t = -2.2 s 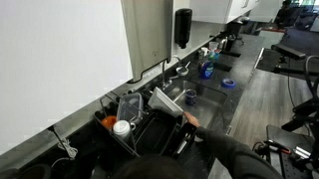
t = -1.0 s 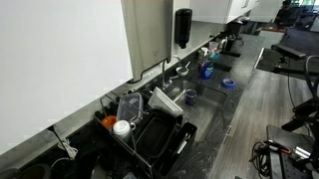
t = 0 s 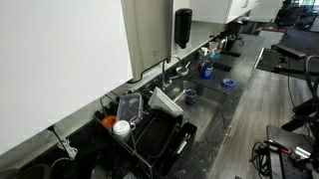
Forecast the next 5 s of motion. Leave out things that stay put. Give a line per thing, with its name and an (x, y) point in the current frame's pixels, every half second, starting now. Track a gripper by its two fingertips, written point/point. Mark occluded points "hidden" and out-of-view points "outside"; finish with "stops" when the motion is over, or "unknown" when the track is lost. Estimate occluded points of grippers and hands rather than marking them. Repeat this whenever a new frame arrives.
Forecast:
gripper: (284, 129)/(295, 164) (284, 129)/(295, 164) (284, 129)/(295, 163) (262, 120)/(269, 148) (238, 104)/(239, 121) (226, 97)/(227, 112) (225, 97)/(225, 111) (225, 97)/(225, 111) (225, 97)/(225, 111) (219, 96)/(217, 108) (208, 99)/(204, 110)

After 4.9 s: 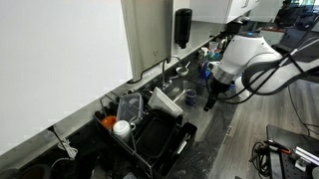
gripper: (209, 98)/(206, 109) (205, 100)/(202, 111) (204, 100)/(199, 110) (197, 99)/(191, 108) (191, 100)/(185, 109) (188, 101)/(183, 110) (188, 101)/(183, 110) (186, 105)/(180, 113) (182, 107)/(176, 115) (178, 108)/(173, 116) (177, 108)/(172, 116)

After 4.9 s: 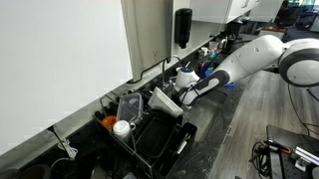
gripper: (178, 108)/(172, 115) (177, 109)/(172, 117) (177, 110)/(171, 117) (176, 111)/(170, 118) (175, 113)/(171, 118) (173, 116)/(172, 117) (174, 113)/(174, 114) (178, 108)/(178, 108) (186, 105)/(186, 105) (193, 104)/(193, 105) (196, 105)/(196, 105)

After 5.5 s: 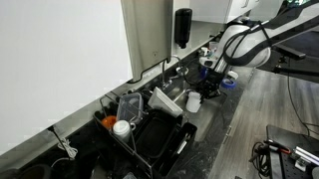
white mug with hooked handle: (193, 102) (198, 101) (202, 105) (205, 110) (208, 113) (208, 113) (208, 116) (206, 124) (199, 128) (195, 127) (187, 127)
gripper: (200, 102)/(201, 103) (206, 100)/(207, 100) (212, 103)/(212, 103) (216, 108)/(216, 109) (218, 110)/(219, 110) (218, 110)/(218, 110) (220, 112)/(220, 113) (217, 119)/(218, 119) (210, 121)/(210, 121) (207, 119)/(208, 119) (198, 120)/(199, 120)

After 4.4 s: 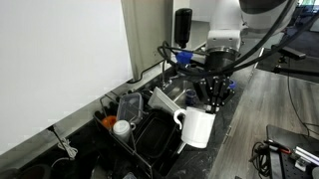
white mug with hooked handle: (196, 127) (189, 126) (178, 128) (171, 126) (163, 124) (161, 123) (166, 126) (175, 128) (174, 128) (169, 126) (166, 126)
gripper: (208, 120)/(208, 120) (201, 120)/(201, 120) (189, 121)/(190, 121) (178, 122)/(178, 122) (173, 118)/(173, 118) (172, 117)/(172, 117) (175, 118)/(175, 118) (187, 122)/(187, 122) (183, 120)/(183, 120) (179, 120)/(180, 120) (177, 119)/(177, 119)

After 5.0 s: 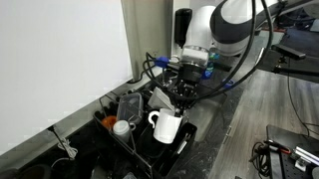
white mug with hooked handle: (166, 126) (161, 122) (157, 121) (155, 119) (154, 118) (139, 120) (138, 116) (137, 117) (139, 115) (139, 114) (138, 113)
gripper: (177, 119)/(177, 119) (171, 116)/(172, 116) (167, 113)/(167, 113) (165, 114)/(165, 114) (164, 113)/(164, 113) (160, 112)/(168, 113) (157, 107)/(174, 110) (160, 91)/(179, 97) (175, 77)/(194, 86) (188, 76)/(207, 86) (197, 73)/(213, 86)

